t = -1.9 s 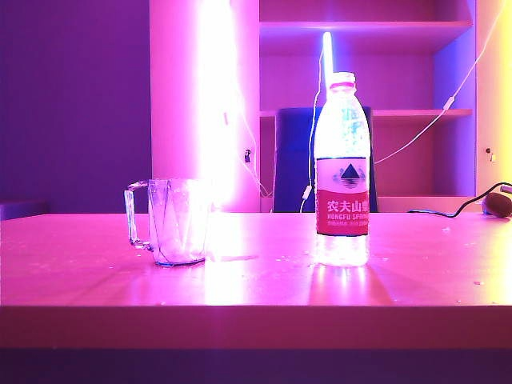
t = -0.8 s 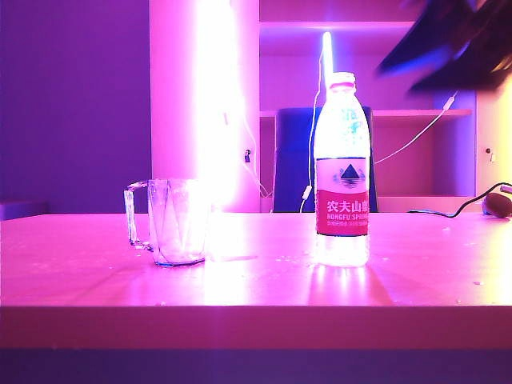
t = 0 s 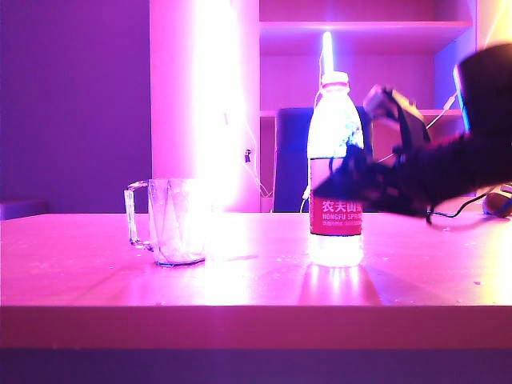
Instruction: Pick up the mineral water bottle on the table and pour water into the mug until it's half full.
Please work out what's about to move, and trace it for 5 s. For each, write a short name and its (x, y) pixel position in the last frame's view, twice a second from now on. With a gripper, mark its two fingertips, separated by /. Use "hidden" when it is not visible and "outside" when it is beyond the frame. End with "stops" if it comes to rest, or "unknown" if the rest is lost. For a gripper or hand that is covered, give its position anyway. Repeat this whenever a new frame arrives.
clear water bottle with red label: (335, 172) (335, 172) (335, 172) (308, 164) (296, 154) (290, 146) (293, 145) (288, 145) (288, 148) (285, 167) (318, 176)
robot's right gripper: (316, 193)/(355, 203) (308, 198)/(346, 205) (310, 192)/(330, 195) (297, 173)/(318, 164) (307, 170)/(315, 146) (301, 166)/(301, 139) (307, 163)/(303, 135) (302, 161)/(296, 134) (306, 159)/(300, 131) (285, 197)/(301, 174) (321, 189)/(351, 193)

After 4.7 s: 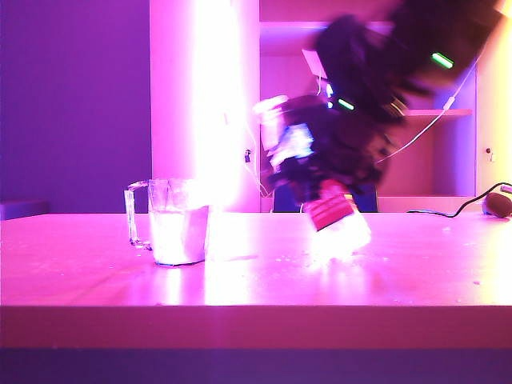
clear water bottle with red label: (310, 178) (324, 175) (335, 172) stops
robot's right gripper: (298, 200)/(326, 192) (315, 191)/(348, 196) (305, 193)/(359, 202) (335, 132)/(370, 142) outside outside outside outside outside outside outside

